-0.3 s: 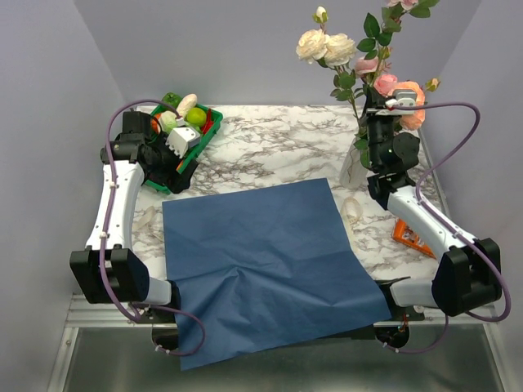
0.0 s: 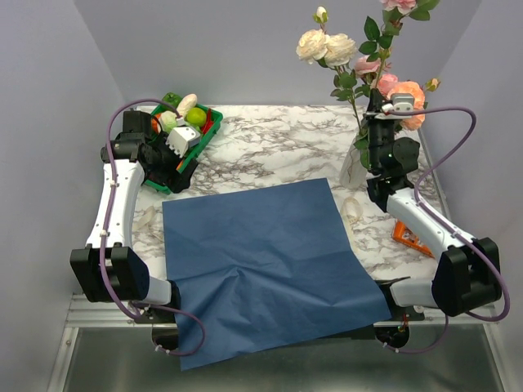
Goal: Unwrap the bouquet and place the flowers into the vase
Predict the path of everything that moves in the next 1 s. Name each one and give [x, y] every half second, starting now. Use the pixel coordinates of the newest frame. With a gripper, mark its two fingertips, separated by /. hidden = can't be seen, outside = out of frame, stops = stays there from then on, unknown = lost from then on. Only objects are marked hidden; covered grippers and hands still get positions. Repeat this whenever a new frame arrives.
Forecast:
pink rose stem: [389, 38] [387, 51] [378, 84]
robot's right gripper: [375, 88]/[375, 88] [374, 104]/[374, 104] [359, 119]/[386, 121]

